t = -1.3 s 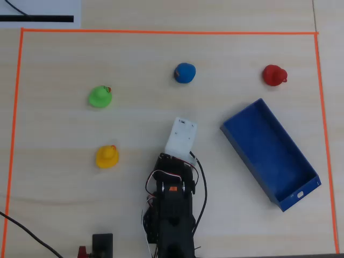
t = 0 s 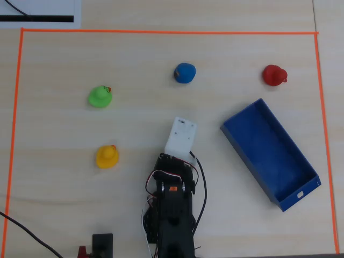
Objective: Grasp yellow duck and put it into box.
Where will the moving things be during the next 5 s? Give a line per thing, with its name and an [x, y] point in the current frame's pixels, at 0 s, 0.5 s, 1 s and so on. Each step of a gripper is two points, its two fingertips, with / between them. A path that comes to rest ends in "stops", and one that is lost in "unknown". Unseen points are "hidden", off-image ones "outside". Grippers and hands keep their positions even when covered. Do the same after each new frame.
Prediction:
yellow rubber duck: [107, 156] [107, 156] [107, 156] [107, 156] hidden hidden hidden hidden [145, 129] [261, 120] [261, 125]
gripper: [172, 158]/[172, 158] [172, 158]/[172, 158] [174, 148]/[145, 135] [152, 156]/[121, 144] [131, 163]/[99, 154] [118, 162]/[87, 154] [121, 164]/[90, 156] [120, 162]/[105, 157] [147, 126]/[142, 124] [269, 124]/[267, 120] [273, 137]/[259, 113]

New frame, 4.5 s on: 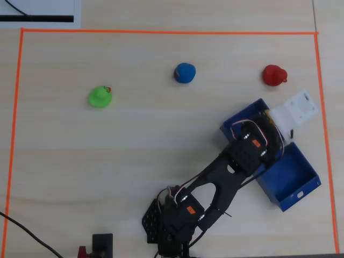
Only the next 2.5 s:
yellow rubber duck: [261, 120] [261, 125] [261, 144] stops
gripper: [269, 124]/[267, 120] [273, 137]/[259, 113] [223, 135]/[223, 134] [179, 156]/[179, 156] [178, 160]/[178, 160] [178, 160]/[178, 160]

